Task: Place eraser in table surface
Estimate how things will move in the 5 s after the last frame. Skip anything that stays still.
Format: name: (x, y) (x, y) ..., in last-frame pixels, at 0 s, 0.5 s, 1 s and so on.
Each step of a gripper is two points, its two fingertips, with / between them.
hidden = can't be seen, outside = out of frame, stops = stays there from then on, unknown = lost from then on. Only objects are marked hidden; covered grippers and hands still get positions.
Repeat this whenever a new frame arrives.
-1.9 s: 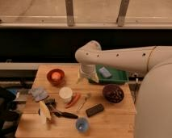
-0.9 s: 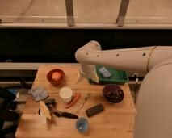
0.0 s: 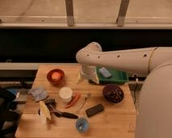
dark gray eraser: (95, 110) (95, 110) (95, 110) (95, 110) (95, 110) (93, 111) (92, 111) (92, 112) stops
robot's right gripper: (79, 84)/(98, 82) (81, 89)/(100, 89) (86, 96)/(105, 100) (89, 102)/(108, 108) (89, 102)/(108, 108) (92, 105)/(109, 112) (91, 108)/(103, 113) (95, 110)/(97, 111) stops

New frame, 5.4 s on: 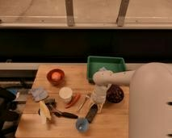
dark gray eraser: (92, 113) (92, 113) (92, 113) (92, 113) (92, 113) (92, 113) (92, 113) (92, 113) (91, 112) (90, 110) (90, 97)
robot's right gripper: (96, 110)/(97, 111) (96, 110)/(97, 111) (96, 110)/(97, 111) (96, 110)/(97, 111) (96, 110)/(97, 111) (96, 110)/(97, 111) (96, 110)/(97, 111) (96, 110)/(97, 110) (95, 110)/(96, 110) (95, 107)/(96, 108) (95, 94)/(96, 94)

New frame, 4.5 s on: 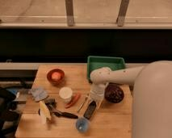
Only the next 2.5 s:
dark gray eraser: (90, 110) (90, 97) (90, 91) (90, 98) (90, 105) (91, 106)
robot's right gripper: (95, 107)/(96, 108) (95, 94)/(96, 94) (95, 88)/(96, 88) (95, 95)/(96, 95) (94, 102)/(95, 102) (91, 101)/(100, 105)

